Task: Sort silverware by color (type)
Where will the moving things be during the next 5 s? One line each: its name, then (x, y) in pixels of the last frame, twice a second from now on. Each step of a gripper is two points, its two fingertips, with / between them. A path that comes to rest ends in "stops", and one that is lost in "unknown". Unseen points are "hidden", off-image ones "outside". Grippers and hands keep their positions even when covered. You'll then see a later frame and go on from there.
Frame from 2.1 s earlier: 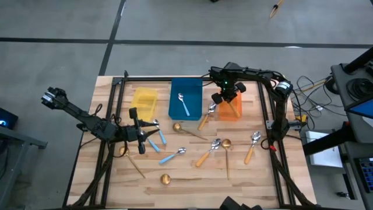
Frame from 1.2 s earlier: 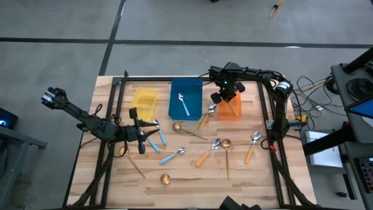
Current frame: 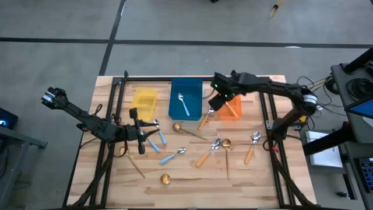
robot's left gripper: (159, 125)/(160, 129) (160, 129)/(161, 132) (164, 134)/(165, 136) (168, 136)/(169, 136) (160, 139)/(160, 139) (162, 137)/(162, 137) (161, 134)/(161, 134) (161, 130)/(161, 130) (158, 130)/(160, 130) stops
robot's right gripper: (218, 100)/(221, 98) (212, 113)/(213, 110) (210, 125)/(210, 121) (208, 123)/(208, 120) (209, 123)/(209, 119) stops

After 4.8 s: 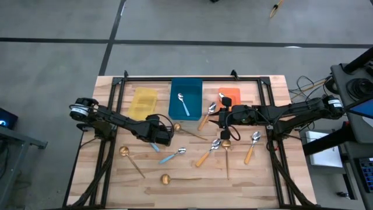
blue-handled spoon: hidden hidden hidden hidden hidden hidden hidden (178, 112) (183, 98) (188, 93) (192, 95)
robot's left gripper: (157, 127)/(162, 128) (158, 129)/(163, 130) (159, 131)/(163, 131) (159, 132)/(162, 132) (160, 133)/(161, 133) (161, 134)/(161, 134) (165, 129)/(165, 129) (175, 111)/(175, 111) (182, 93)/(182, 94) (189, 90)/(189, 90) (193, 95)/(193, 95)
robot's right gripper: (209, 120)/(209, 116) (209, 120)/(209, 116) (209, 120)/(209, 116) (209, 120)/(209, 116) (209, 120)/(209, 116) (209, 120)/(209, 116) (209, 120)/(209, 116) (212, 121)/(212, 117) (217, 122)/(218, 118) (217, 120)/(217, 116) (218, 116)/(219, 112)

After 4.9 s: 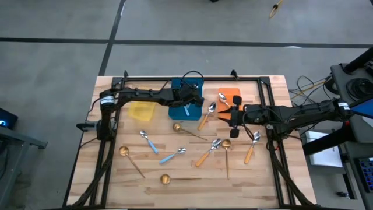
robot's left gripper: (193, 94)/(193, 94) (191, 94)/(191, 94) (190, 95)/(190, 95) (190, 95)/(190, 95) (189, 96)/(189, 96) (189, 96)/(189, 96) (189, 96)/(189, 97) (189, 96)/(189, 96) (190, 97)/(190, 97) stops

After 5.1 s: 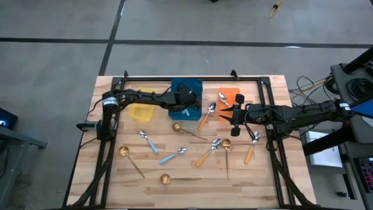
blue-handled spoon: (188, 101) (188, 101) (186, 100) (186, 100) (183, 101) (179, 100) stops
robot's left gripper: (187, 99)/(188, 99) (187, 100)/(187, 100) (186, 98)/(186, 98) (186, 97)/(186, 98) (185, 97)/(187, 98) (189, 96)/(190, 97) (186, 100)/(186, 102) (183, 95)/(183, 97) (180, 100)/(180, 101) (179, 101)/(179, 103) (181, 95)/(181, 96)
robot's right gripper: (219, 115)/(220, 111) (219, 115)/(220, 111) (219, 115)/(220, 111) (219, 115)/(220, 111) (219, 115)/(220, 111) (220, 112)/(221, 108) (220, 109)/(221, 105) (220, 109)/(221, 105) (220, 109)/(222, 105) (220, 109)/(222, 105) (220, 103)/(220, 101)

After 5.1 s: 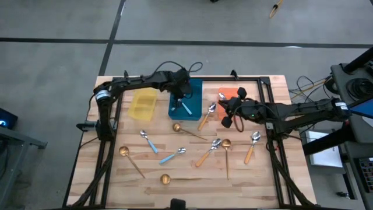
robot's left gripper: (184, 93)/(184, 94) (184, 90)/(184, 91) (184, 85)/(184, 88) (184, 87)/(184, 92) (184, 88)/(185, 92) (184, 90)/(185, 94) stops
robot's right gripper: (218, 102)/(218, 101) (222, 93)/(223, 93) (225, 88)/(225, 87) stops

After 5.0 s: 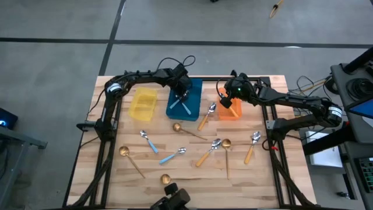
robot's left gripper: (185, 92)/(185, 92) (185, 90)/(185, 90) (186, 89)/(186, 89) (187, 88)/(187, 88) (182, 92)/(182, 93) (184, 91)/(186, 94) (183, 92)/(184, 95) (182, 93)/(183, 96) (182, 95)/(182, 95) (187, 100)/(187, 100) (185, 94)/(186, 96)

